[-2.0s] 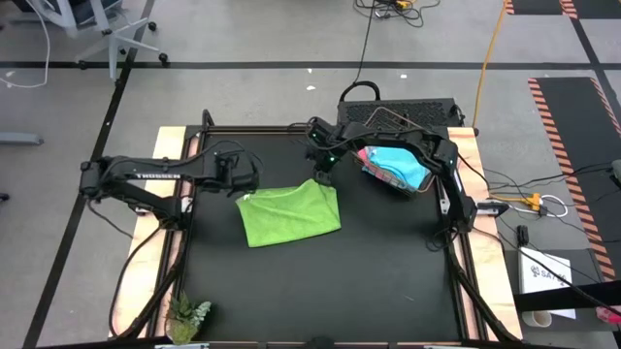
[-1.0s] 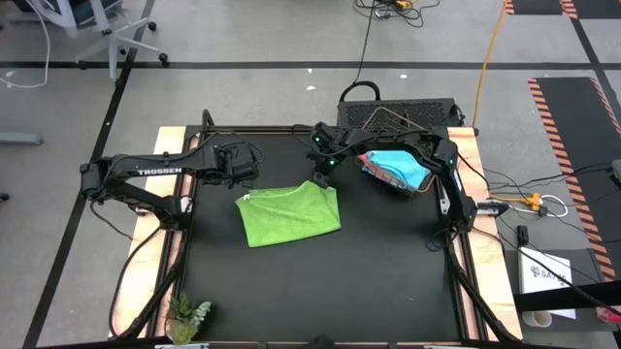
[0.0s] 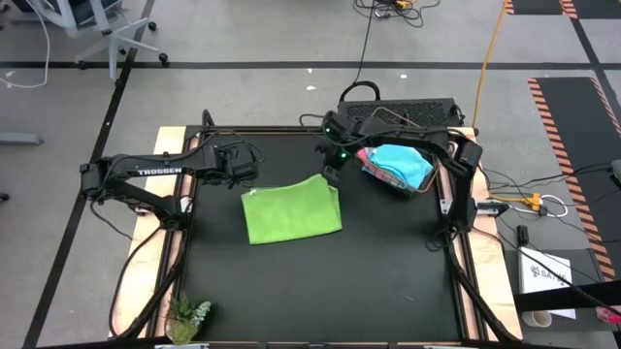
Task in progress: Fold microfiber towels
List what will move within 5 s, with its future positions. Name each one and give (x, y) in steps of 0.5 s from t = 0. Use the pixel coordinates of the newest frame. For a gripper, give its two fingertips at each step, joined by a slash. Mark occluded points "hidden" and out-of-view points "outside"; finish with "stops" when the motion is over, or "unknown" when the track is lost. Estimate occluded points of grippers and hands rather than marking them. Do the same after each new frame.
green microfiber towel: (293, 211) (296, 211) (299, 210) (301, 209) (301, 210) (301, 211) (302, 219) (305, 228) (309, 234) (313, 240) (314, 241)
robot's left gripper: (226, 171)/(233, 173) (226, 171)/(233, 173) (226, 172)/(233, 174) (235, 173)/(242, 175) (262, 186)/(268, 189) (274, 203)/(275, 204) (273, 204)/(274, 205) (273, 228)/(274, 228) (280, 239)/(280, 240) (279, 236)/(281, 237) (280, 233)/(281, 234)
robot's right gripper: (319, 174)/(319, 174) (338, 183)/(338, 183) (340, 182)/(340, 181) (341, 174)/(342, 169) (329, 192)/(329, 191) (329, 201)/(329, 201) (333, 232)/(333, 232) (351, 262)/(351, 262) (348, 243)/(348, 243) (345, 222)/(348, 216) (342, 208)/(345, 201)

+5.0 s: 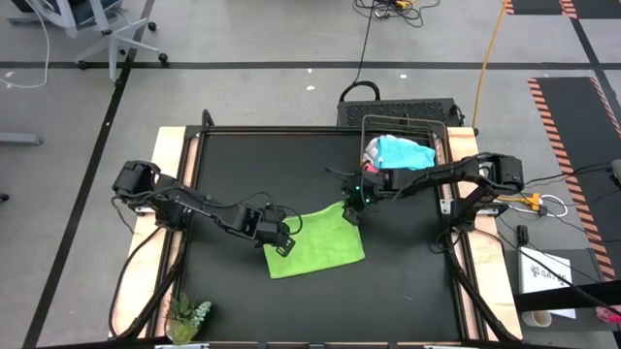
green microfiber towel: (314, 241) (314, 241) (314, 241) (319, 238) (323, 236) (328, 233) (328, 233) (328, 233) (330, 234) stops
robot's right gripper: (342, 208)/(345, 201) (338, 209)/(341, 203) (339, 208)/(340, 206) (356, 211)/(356, 211) (353, 207)/(353, 207) (366, 207)/(366, 207) (370, 209)/(371, 207) (359, 224)/(360, 224) (369, 232)/(369, 232) (374, 230)/(375, 230) (371, 225)/(375, 219)

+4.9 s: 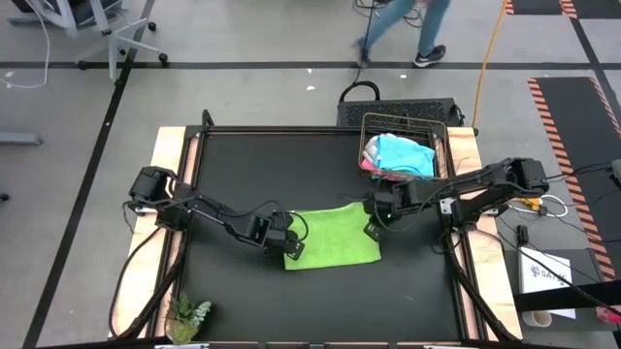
robot's left gripper: (289, 240)/(290, 240) (289, 240)/(290, 241) (289, 240)/(290, 241) (289, 240)/(290, 241) (291, 241)/(292, 242) (295, 239)/(296, 240) (304, 233)/(305, 234) (301, 240)/(302, 241) (284, 230)/(286, 231) (289, 234)/(290, 235) (290, 232)/(291, 233)
robot's right gripper: (371, 225)/(375, 220) (365, 222)/(371, 216) (368, 220)/(370, 218) (364, 219)/(364, 219) (364, 215)/(364, 215) (357, 210)/(357, 210) (328, 222)/(328, 222) (300, 227)/(300, 227) (311, 229)/(311, 229) (332, 211)/(332, 211) (320, 225)/(320, 224)

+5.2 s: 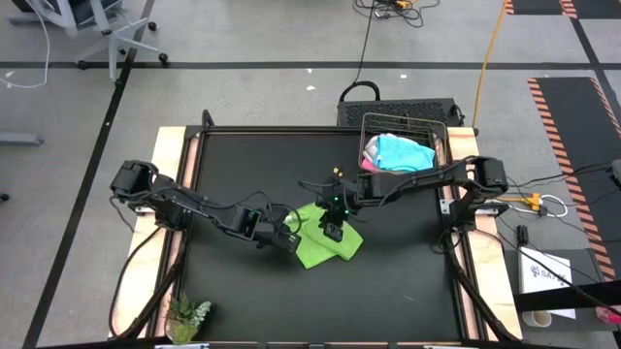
robot's left gripper: (290, 232)/(291, 233) (293, 231)/(294, 232) (306, 256)/(307, 257) (309, 264)/(310, 265) (311, 264)/(311, 265) (311, 266)/(311, 267) (312, 265)/(313, 266) (319, 267)/(319, 268) (316, 275)/(316, 276) (297, 233)/(298, 234) (306, 238)/(308, 238)
robot's right gripper: (319, 227)/(320, 222) (356, 243)/(355, 236) (352, 256)/(349, 249) (354, 258)/(351, 250) (354, 253)/(353, 251) (344, 251)/(344, 251) (321, 260)/(321, 260) (324, 265)/(324, 265) (333, 265)/(333, 265) (335, 267)/(333, 262) (335, 263)/(334, 258)

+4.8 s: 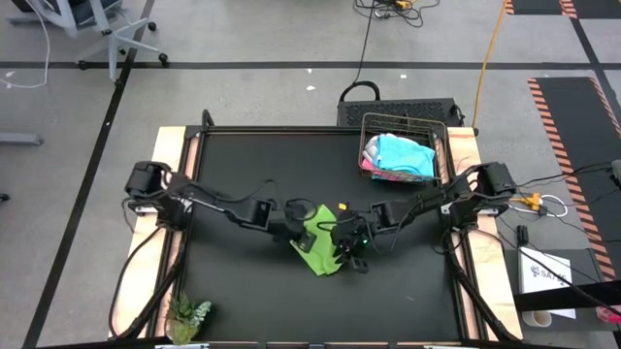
robot's left gripper: (308, 236)/(309, 237) (308, 233)/(309, 234) (311, 231)/(312, 232) (314, 234)/(315, 234) (308, 228)/(309, 229) (304, 232)/(305, 233) (301, 221)/(309, 227) (306, 230)/(314, 235) (312, 233)/(313, 234) (310, 232)/(310, 232) (286, 233)/(287, 233)

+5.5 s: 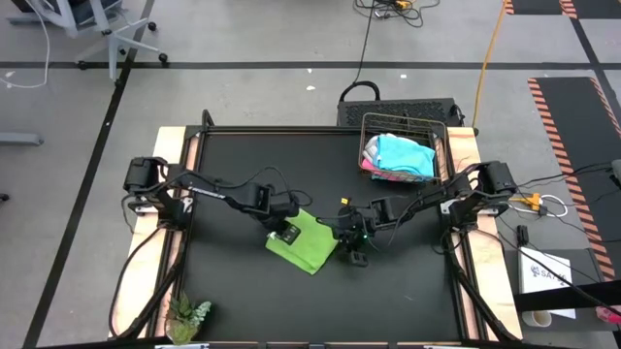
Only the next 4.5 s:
green microfiber towel: (304, 240) (310, 240) (317, 239) (323, 238) (324, 240) (325, 242) (326, 244) (330, 244) stops
robot's left gripper: (281, 232)/(287, 236) (272, 232)/(279, 237) (284, 217)/(292, 221) (308, 214)/(314, 218) (309, 231)/(316, 235) (310, 237)/(316, 242) (311, 238)/(317, 243) (307, 239)/(314, 243) (320, 238)/(326, 242) (315, 249)/(321, 253)
robot's right gripper: (337, 256)/(336, 251) (329, 250)/(328, 246) (338, 253)/(338, 253) (345, 240)/(345, 240) (337, 259)/(337, 259) (346, 263)/(346, 263) (339, 243)/(339, 243) (351, 241)/(351, 241) (349, 237)/(349, 237) (342, 243)/(342, 243)

